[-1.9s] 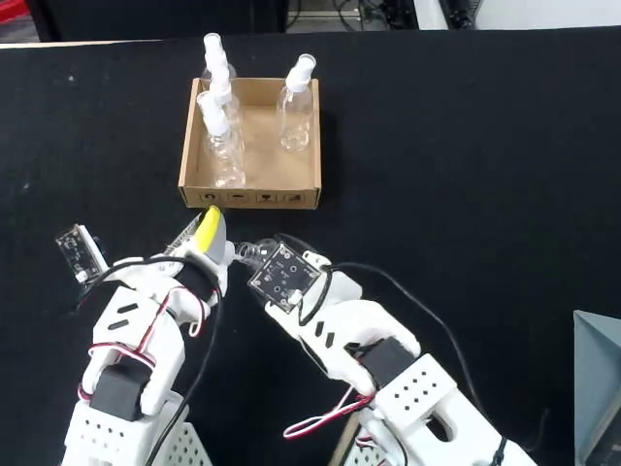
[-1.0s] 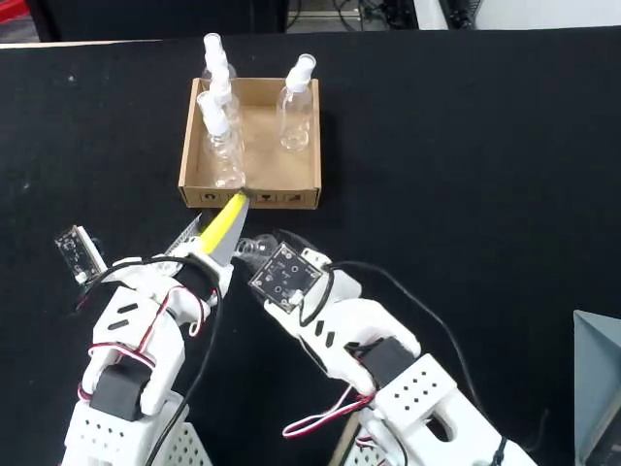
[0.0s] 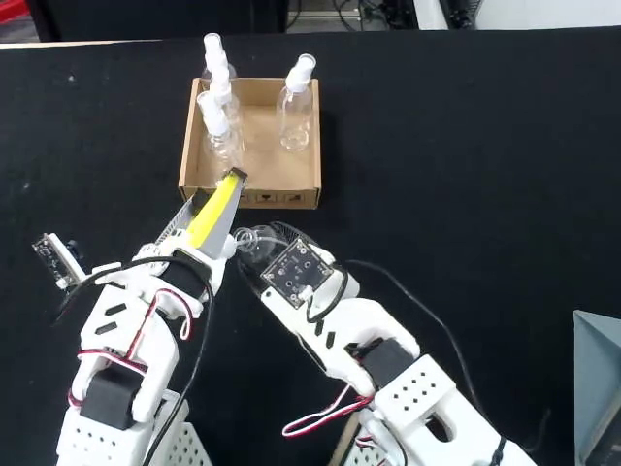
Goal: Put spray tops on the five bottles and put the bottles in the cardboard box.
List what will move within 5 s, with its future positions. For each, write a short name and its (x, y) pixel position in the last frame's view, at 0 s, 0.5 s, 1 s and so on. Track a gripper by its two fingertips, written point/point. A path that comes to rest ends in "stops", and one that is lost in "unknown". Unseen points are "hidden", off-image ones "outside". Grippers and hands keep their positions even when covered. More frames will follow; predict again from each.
clear plastic bottle: (266, 248) (263, 255) (260, 263) (267, 257) (272, 249) (281, 242) (287, 241) (289, 243) (289, 244) stops
white spray top: (214, 246) (214, 247) (213, 249) (225, 234) (234, 220) (250, 211) (258, 211) (257, 214) (256, 215) (262, 214) (270, 212)
left gripper: (238, 171)/(199, 190) (234, 169)/(197, 188) (231, 166)/(195, 186) (183, 156)/(154, 187) (149, 149)/(123, 189) (206, 168)/(171, 194) (239, 183)/(204, 198) (242, 198)/(222, 203) (244, 212)/(232, 210) (249, 213)/(241, 210) (258, 212)/(248, 210)
right gripper: (237, 258)/(271, 222) (233, 266)/(265, 228) (230, 274)/(260, 234) (235, 264)/(268, 229) (238, 251)/(276, 222) (247, 240)/(288, 209) (251, 236)/(294, 206) (253, 239)/(293, 209) (254, 241)/(293, 211) (257, 243)/(293, 212) (262, 248)/(294, 213)

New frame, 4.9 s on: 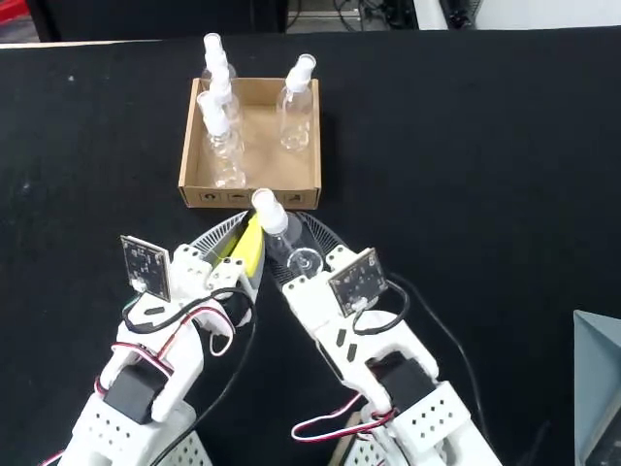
clear plastic bottle: (293, 246) (292, 248) (294, 248) (290, 253) (280, 263) (276, 268) (276, 268) (274, 269) (279, 264) (288, 257) (300, 245)
white spray top: (270, 211) (273, 217) (278, 217) (265, 230) (252, 242) (255, 247) (262, 249) (256, 254) (262, 249) (272, 240) (287, 226)
left gripper: (259, 213)/(248, 211) (254, 208)/(245, 205) (261, 214)/(252, 210) (233, 198)/(224, 195) (223, 200)/(214, 197) (229, 204)/(220, 201) (229, 205)/(220, 202) (195, 200)/(185, 198) (162, 201)/(152, 201) (161, 211)/(152, 212) (164, 223)/(154, 224)
right gripper: (262, 248)/(294, 213) (261, 248)/(294, 214) (263, 249)/(295, 214) (255, 250)/(292, 220) (247, 264)/(281, 230) (244, 273)/(277, 235) (243, 273)/(277, 235) (239, 271)/(275, 236) (244, 265)/(281, 232) (253, 257)/(291, 226) (265, 242)/(307, 213)

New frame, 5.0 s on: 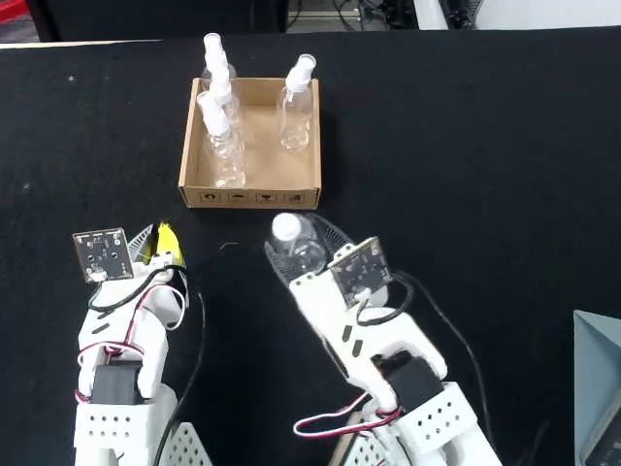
clear plastic bottle: (300, 246) (302, 229) (304, 213) (303, 189) (301, 159) (299, 141) (296, 140) (294, 144) (293, 148) stops
white spray top: (286, 227) (292, 217) (297, 207) (299, 179) (297, 136) (296, 111) (295, 110) (294, 115) (295, 119) stops
left gripper: (164, 222)/(154, 223) (164, 225)/(155, 226) (164, 229)/(155, 230) (164, 230)/(155, 231) (164, 230)/(155, 231) (164, 230)/(155, 231) (165, 233)/(156, 234) stops
right gripper: (265, 243)/(307, 214) (267, 229)/(312, 197) (270, 215)/(317, 181) (271, 189)/(319, 159) (271, 151)/(318, 131) (271, 130)/(317, 116) (269, 129)/(313, 118) (268, 135)/(310, 124) (268, 139)/(309, 131) (268, 142)/(309, 134) (269, 145)/(309, 137)

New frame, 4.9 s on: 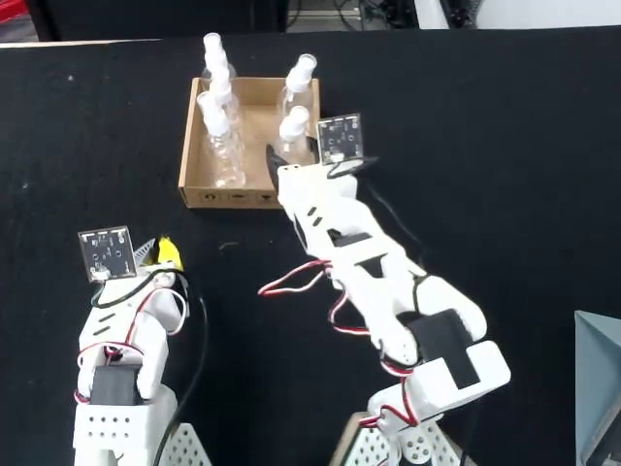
clear plastic bottle: (292, 150) (294, 151) (297, 152) (299, 152) (300, 152) (294, 141) (282, 147) (276, 149) stops
white spray top: (294, 123) (300, 123) (305, 123) (311, 123) (317, 121) (306, 93) stops
clear spray bottle with white top: (297, 105) (297, 105) (297, 105) (297, 105) (297, 105) (296, 103) (269, 91) (256, 88) (253, 91) stops
right gripper: (269, 145)/(309, 137) (272, 147)/(312, 141) (274, 150)/(315, 145) (277, 153)/(318, 148) (279, 154)/(320, 149) (283, 164)/(324, 157) (283, 164)/(324, 157) (285, 165)/(325, 158) (288, 165)/(328, 159) (290, 166)/(330, 160) (289, 175)/(328, 170)

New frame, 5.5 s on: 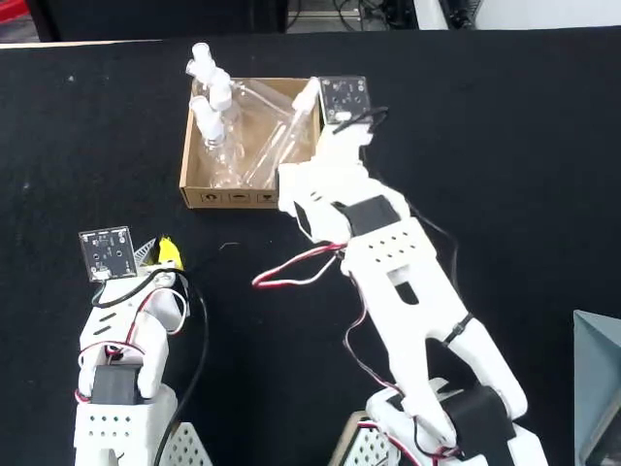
clear plastic bottle: (276, 149) (276, 149) (275, 149) (272, 149) (270, 148) (273, 145) (279, 141) (285, 137) (288, 132) (290, 121) (278, 90)
white spray top: (308, 95) (308, 95) hidden hidden hidden hidden hidden hidden hidden (307, 49) hidden
right gripper: (289, 176)/(328, 171) (279, 144)/(316, 139) (267, 139)/(302, 139) (263, 136)/(298, 139) (260, 134)/(294, 139) (261, 130)/(296, 136) (265, 126)/(301, 132) (270, 122)/(306, 127) (272, 116)/(308, 121) (272, 103)/(310, 108) (255, 71)/(302, 75)

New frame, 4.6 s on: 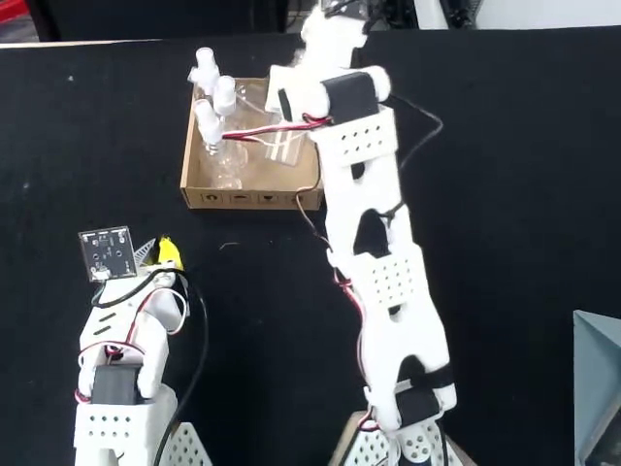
clear plastic bottle: (290, 116) (275, 84) (293, 87) (293, 100) (293, 112) (293, 124) (299, 112) (310, 109) (304, 114) (299, 118) (296, 142)
white spray top: (307, 49) hidden hidden hidden hidden (297, 8) (290, 8) (330, 49) (323, 55) (315, 60) (309, 91)
right gripper: (272, 99)/(310, 104) (250, 64)/(300, 68) (265, 64)/(320, 66) (265, 79)/(320, 77) (265, 94)/(319, 87) (265, 109)/(318, 98) (271, 107)/(322, 94) (284, 95)/(338, 76) (280, 102)/(330, 85) (276, 109)/(323, 95) (276, 134)/(319, 119)

